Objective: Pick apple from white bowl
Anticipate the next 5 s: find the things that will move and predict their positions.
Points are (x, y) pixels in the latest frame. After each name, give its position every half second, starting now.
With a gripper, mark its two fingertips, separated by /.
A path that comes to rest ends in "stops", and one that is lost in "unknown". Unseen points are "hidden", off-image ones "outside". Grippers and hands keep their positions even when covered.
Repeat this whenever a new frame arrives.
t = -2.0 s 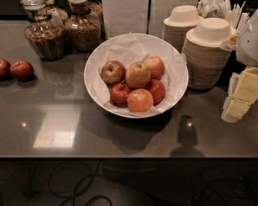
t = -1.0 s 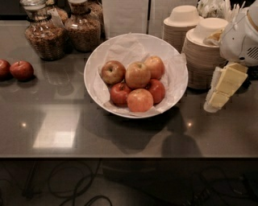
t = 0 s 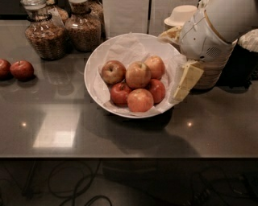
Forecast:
robot gripper with yellow fingers: (158, 37)/(173, 103) (150, 37)/(165, 100) (142, 38)/(159, 98) (136, 43)/(151, 94) (135, 42)/(148, 93) (133, 45)/(146, 92) (131, 49)/(146, 92) (133, 49)/(145, 90) (135, 51)/(144, 87) (136, 55)/(144, 86) (137, 60)/(144, 85)

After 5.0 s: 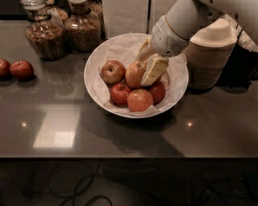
red-yellow apple: (137, 75) (137, 75) (137, 74) (137, 74) (134, 71) (131, 68) (126, 69) (130, 72) stops
robot gripper with yellow fingers: (137, 60)/(144, 85) (137, 55)/(144, 86) (136, 50)/(144, 86) (136, 51)/(144, 87) (136, 56)/(142, 84) (137, 58)/(141, 78) (138, 58)/(142, 70) (135, 53)/(139, 59) (135, 50)/(138, 56) (132, 41)/(141, 69) (128, 31)/(143, 82)

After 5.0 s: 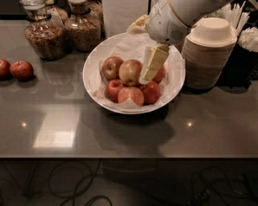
red-yellow apple: (131, 73) (131, 73) (131, 73) (131, 73) (131, 72) (131, 72) (131, 72) (132, 72) (134, 72) (136, 64) (137, 57)
robot gripper with yellow fingers: (128, 31)/(143, 82) (126, 38)/(137, 80) (126, 43)/(136, 81) (128, 47)/(136, 84) (129, 51)/(136, 86) (127, 58)/(133, 83) (127, 58)/(133, 83) (128, 58)/(135, 83) (131, 57)/(137, 82) (133, 49)/(139, 76) (134, 41)/(140, 70)

